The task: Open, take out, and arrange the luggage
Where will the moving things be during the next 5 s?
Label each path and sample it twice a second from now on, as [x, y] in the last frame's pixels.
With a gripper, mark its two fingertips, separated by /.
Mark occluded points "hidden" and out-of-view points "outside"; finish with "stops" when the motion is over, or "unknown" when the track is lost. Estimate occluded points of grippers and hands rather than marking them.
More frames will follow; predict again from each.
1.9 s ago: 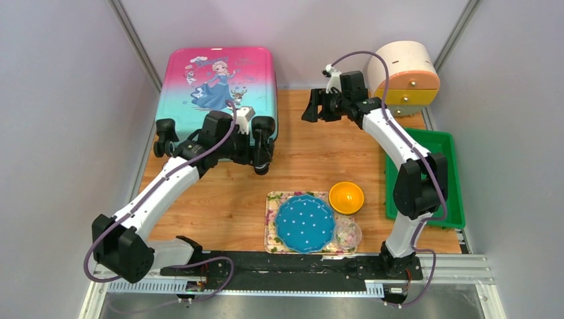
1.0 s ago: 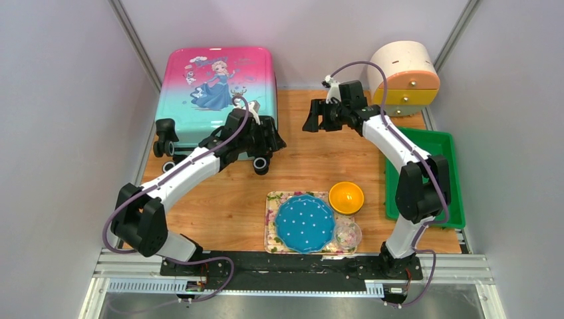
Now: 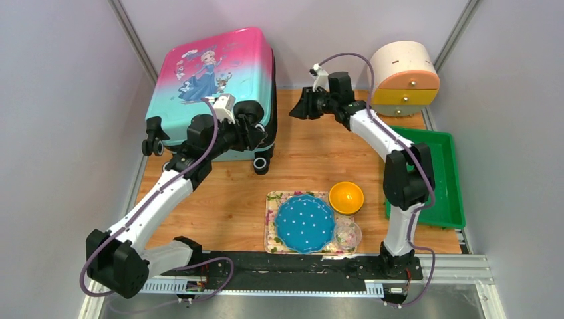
pink and teal suitcase: [214, 98] [210, 96] [214, 106] [214, 107] [214, 107] [214, 107] [213, 106] [209, 100] [205, 94] stops
robot's left gripper: [255, 131]/[266, 132] [230, 120]/[249, 126] [171, 112]/[192, 118] [235, 142]/[250, 152] [246, 156]/[259, 160] [254, 158]/[264, 160] [249, 150]/[259, 153] [236, 134]/[247, 136] [202, 114]/[224, 119] [219, 116]/[228, 126] [251, 153]/[253, 159]
robot's right gripper: [289, 114]/[294, 113] [259, 106]/[263, 105] [243, 89]/[248, 87] [270, 97]/[288, 92] [288, 103]/[305, 102] [284, 109]/[300, 107] [287, 114]/[293, 113] [260, 114]/[262, 114] [234, 105]/[235, 106] [226, 102]/[228, 103] [219, 100]/[220, 100]

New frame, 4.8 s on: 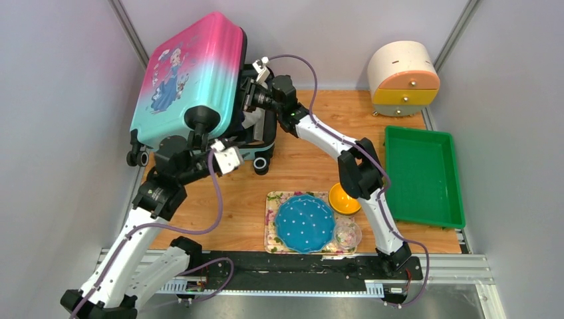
pink and teal suitcase: [202, 92] [201, 92] [181, 90] [154, 94] stops
green plastic tray: [424, 178] [424, 178] [424, 178] [424, 178] [424, 178] [424, 178] [417, 172] [389, 158] [355, 148] [342, 149] [341, 149]
robot's left gripper: [245, 143]/[248, 151] [226, 137]/[228, 138] [166, 96]/[169, 97] [146, 96]/[159, 98] [192, 118]/[209, 125] [200, 129]/[215, 135] [202, 133]/[216, 137] [203, 137]/[217, 140] [202, 136]/[217, 139] [207, 120]/[222, 129] [228, 117]/[240, 132]
robot's right gripper: [221, 102]/[223, 102] [217, 101]/[218, 102] [229, 111]/[233, 109] [273, 112]/[282, 110] [335, 111]/[350, 110] [381, 155]/[399, 155] [381, 164]/[385, 163] [367, 165]/[368, 164] [334, 164]/[334, 163] [323, 159]/[328, 146] [323, 153]/[331, 141]

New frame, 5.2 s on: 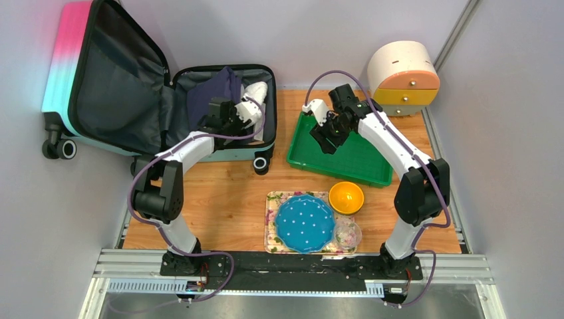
navy folded garment: [216, 106] [211, 102] [209, 84] [238, 69] [261, 84] [244, 127] [244, 127] [246, 125] [259, 106] [319, 117] [339, 147]
robot's left gripper: [227, 116]/[234, 125] [211, 109]/[211, 109] [201, 68]/[201, 69] [221, 36]/[221, 37] [239, 88]/[240, 88] [205, 115]/[206, 115] [204, 115]/[205, 115] [204, 115]/[205, 115] [222, 90]/[222, 90] [285, 92]/[286, 92] [311, 122]/[312, 123]
robot's right gripper: [324, 152]/[332, 140] [323, 148]/[332, 137] [318, 138]/[330, 126] [319, 127]/[333, 117] [325, 129]/[340, 122] [313, 124]/[326, 122] [282, 117]/[293, 117] [272, 118]/[274, 119] [288, 100]/[290, 100] [353, 121]/[355, 121] [373, 150]/[376, 151]

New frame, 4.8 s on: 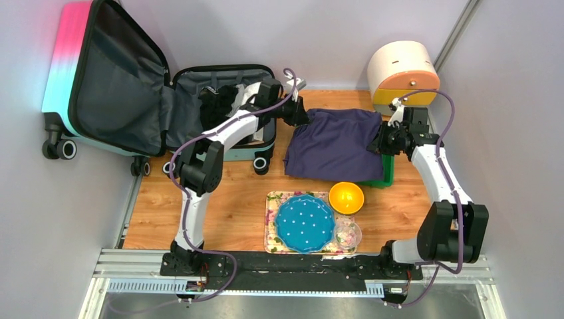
black garment: [222, 116] [222, 116] [222, 116] [222, 116] [222, 116] [220, 115] [252, 112] [286, 109] [324, 110] [343, 140] [331, 141]
robot's left gripper: [309, 120]/[310, 120] [309, 112]/[320, 119] [214, 77]/[230, 82] [201, 125]/[216, 125] [205, 127]/[219, 125] [219, 126]/[219, 126] [204, 92]/[204, 92] [238, 69]/[238, 69] [327, 106]/[327, 106] [337, 129]/[337, 129] [299, 131]/[308, 133]
robot's right gripper: [369, 148]/[372, 149] [376, 155]/[384, 157] [375, 133]/[394, 137] [330, 116]/[347, 111] [314, 114]/[330, 108] [310, 109]/[325, 102] [308, 109]/[323, 102] [310, 110]/[323, 104] [367, 112]/[382, 113] [384, 123]/[400, 123] [372, 131]/[385, 131]

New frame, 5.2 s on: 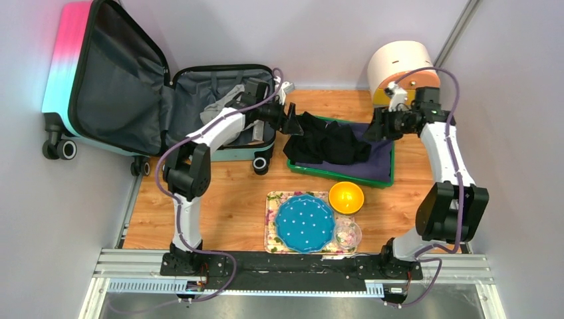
black garment: [326, 141] [326, 141] [329, 141] [331, 141] [331, 141] [329, 140] [327, 140] [326, 138] [329, 137] [330, 137] [340, 141]
robot's left gripper: [293, 127]/[302, 132] [290, 140]/[293, 149] [309, 150]/[307, 162] [327, 149]/[321, 162] [324, 151]/[320, 158] [332, 135]/[332, 135] [326, 116]/[326, 116] [311, 97]/[315, 102] [290, 101]/[296, 107] [284, 114]/[289, 119] [281, 120]/[285, 123]
robot's right gripper: [361, 138]/[374, 135] [335, 159]/[346, 153] [349, 161]/[361, 153] [358, 159]/[369, 152] [359, 158]/[371, 152] [360, 158]/[371, 151] [351, 158]/[359, 154] [348, 146]/[362, 143] [349, 148]/[365, 150] [343, 142]/[343, 143] [372, 142]/[372, 142]

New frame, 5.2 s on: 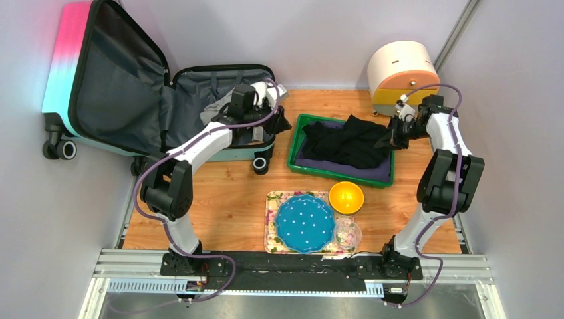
robot's left gripper: [290, 125]/[292, 127] [316, 154]/[317, 158] [319, 151]/[319, 151] [296, 97]/[296, 97] [295, 109]/[302, 111] [291, 110]/[297, 117] [256, 109]/[262, 112] [219, 94]/[234, 99] [228, 105]/[241, 106] [234, 107]/[247, 107] [235, 100]/[236, 100]
robot's right gripper: [375, 147]/[375, 148] [375, 149]/[377, 150] [376, 149]/[378, 150] [376, 150]/[379, 151] [377, 141]/[387, 142] [342, 138]/[352, 134] [329, 157]/[330, 156] [328, 139]/[337, 133] [331, 137]/[341, 132] stops

